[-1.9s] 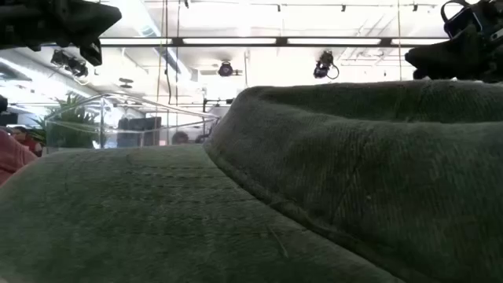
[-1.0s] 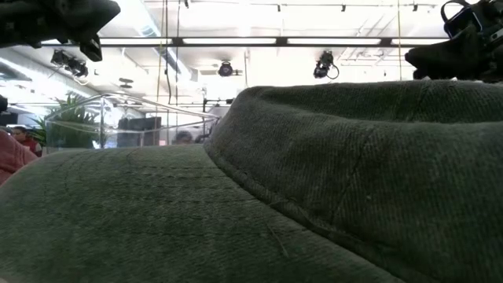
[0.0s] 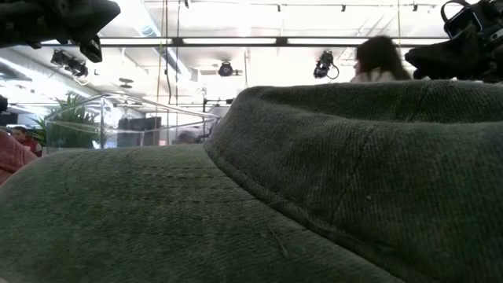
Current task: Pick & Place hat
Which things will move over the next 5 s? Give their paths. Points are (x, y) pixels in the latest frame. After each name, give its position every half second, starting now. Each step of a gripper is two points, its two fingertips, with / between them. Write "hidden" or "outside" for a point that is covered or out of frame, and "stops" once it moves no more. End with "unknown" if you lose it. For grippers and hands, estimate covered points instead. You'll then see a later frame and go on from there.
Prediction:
robot's left gripper: (120, 8)/(118, 5) (120, 8)/(118, 5) (119, 3)/outside outside outside outside stops
robot's right gripper: (409, 54)/(406, 57) (408, 55)/(405, 57) (401, 44)/(398, 47) outside/(396, 7) (376, 75)/(380, 76) (372, 126)/(378, 123) (369, 157)/(374, 154) (367, 168)/(372, 165) (378, 144)/(378, 144) (385, 91)/(385, 91) (395, 94)/(396, 94)

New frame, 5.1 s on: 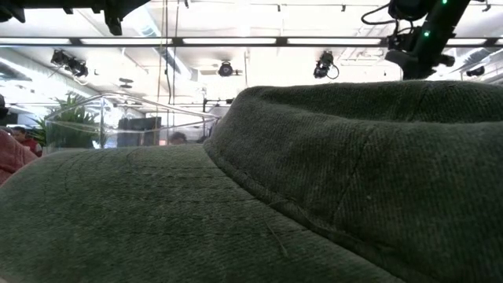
grey-green sock: hidden hidden (381, 87) (393, 80) (401, 91) (401, 91) hidden hidden hidden hidden (379, 70)
robot's left gripper: outside outside outside outside outside (184, 16)/(184, 6) (204, 37)/(205, 28) (191, 5)/outside outside stops
robot's right gripper: (402, 94)/(402, 94) (399, 95)/(399, 95) (394, 82)/(394, 82) (401, 78)/(401, 78) (394, 113)/(394, 113) (392, 113)/(392, 113) (385, 113)/(385, 113) (377, 95)/(377, 95) (384, 95)/(384, 95) (377, 87)/(377, 87) (387, 66)/(387, 66)

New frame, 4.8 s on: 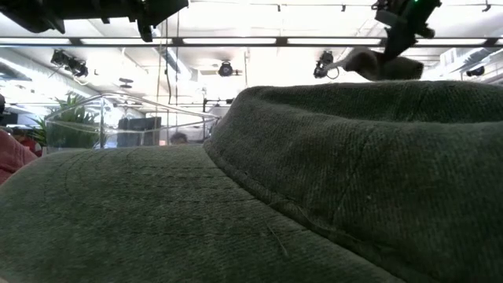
grey-green sock: (379, 66) (380, 77) (371, 68) (365, 64) (365, 64) (348, 57) (296, 53) (258, 55) (251, 56) (250, 45) (243, 40)
robot's left gripper: outside outside outside outside (131, 46)/(131, 45) (158, 37)/(158, 37) (182, 19)/(184, 11) outside (210, 16)/(215, 10) (205, 15)/(212, 8) (212, 11)/(217, 2)
robot's right gripper: (383, 62)/(383, 62) (387, 71)/(387, 71) (371, 63)/(371, 63) (370, 61)/(370, 61) (370, 61)/(370, 61) (352, 52)/(352, 52) (308, 66)/(308, 66) (259, 52)/(259, 52) (257, 57)/(257, 57) (261, 34)/(261, 34) (255, 28)/(256, 28)

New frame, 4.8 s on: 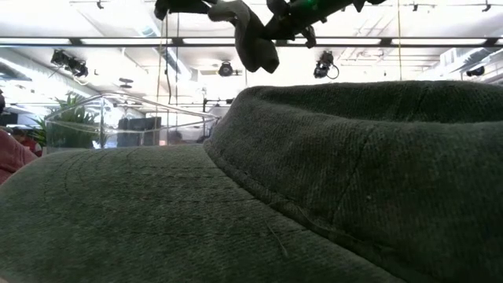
grey-green sock: (250, 37) (232, 44) (214, 51) (194, 65) (174, 81) (153, 97) (141, 105) (150, 118) (162, 129) (153, 122) (148, 123)
clear plastic bin: (132, 137) (132, 137) (132, 137) (136, 137) (141, 138) (145, 139) (143, 139) (146, 139) (158, 139) (159, 134) (159, 134)
robot's left gripper: (211, 9)/outside outside (211, 5)/(211, 5) (151, 7)/(151, 7) (142, 37)/(142, 37) (137, 61)/(137, 61) (136, 77)/(136, 77) (130, 103)/(131, 103) (130, 126)/(139, 123) (123, 92)/(128, 86) (143, 44)/(148, 32)
robot's right gripper: (260, 35)/(260, 35) (253, 26)/(253, 26) (266, 38)/(269, 41) (304, 17)/(309, 22) (309, 14)/(313, 19) (311, 18)/(315, 22) (311, 19)/(315, 23) (319, 30)/(322, 33) (323, 36)/(324, 37) (340, 56)/(340, 56) (328, 70)/(328, 70)

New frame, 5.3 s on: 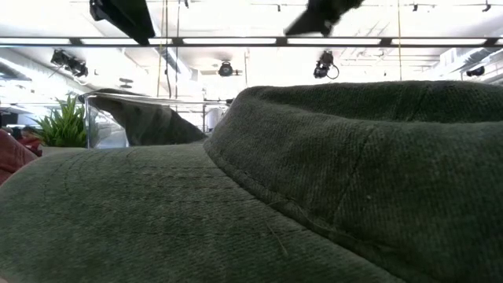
robot's left gripper: (150, 45)/(154, 36) (149, 45)/(154, 36) (149, 45)/(154, 36) (149, 45)/(154, 36) (154, 44)/(160, 36) (205, 10)/outside (244, 12)/(251, 1) (194, 24)/(195, 17) (145, 66)/(145, 66) outside (154, 19)/(156, 16)
robot's right gripper: (284, 33)/(284, 33) (227, 31)/(227, 31) (200, 65)/(200, 65) (203, 61)/(203, 61) (218, 42)/(219, 43) outside/(299, 3) outside outside outside/(309, 4) outside (324, 16)/(323, 22)

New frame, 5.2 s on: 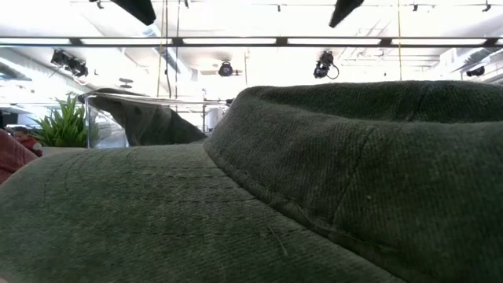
grey-green sock: hidden hidden hidden hidden hidden (377, 63) (273, 22) (178, 43) (235, 48) (268, 52) (272, 57)
robot's left gripper: (153, 24)/(155, 21) (142, 22)/(143, 19) (142, 22)/(144, 20) (143, 22)/(144, 20) (143, 22)/(144, 20) (146, 19)/(147, 17) (139, 6)/(139, 6) (141, 2)/(141, 2) outside (227, 7)/outside (244, 44)/(252, 40)
robot's right gripper: (334, 22)/(332, 27) (388, 81)/(390, 81) (411, 145)/(417, 143) (418, 168)/(423, 166) (430, 130)/(430, 130) (366, 53)/(366, 53) outside (192, 43)/(192, 43) (262, 36)/(262, 36) (267, 46)/(267, 46) (264, 39)/(264, 39)

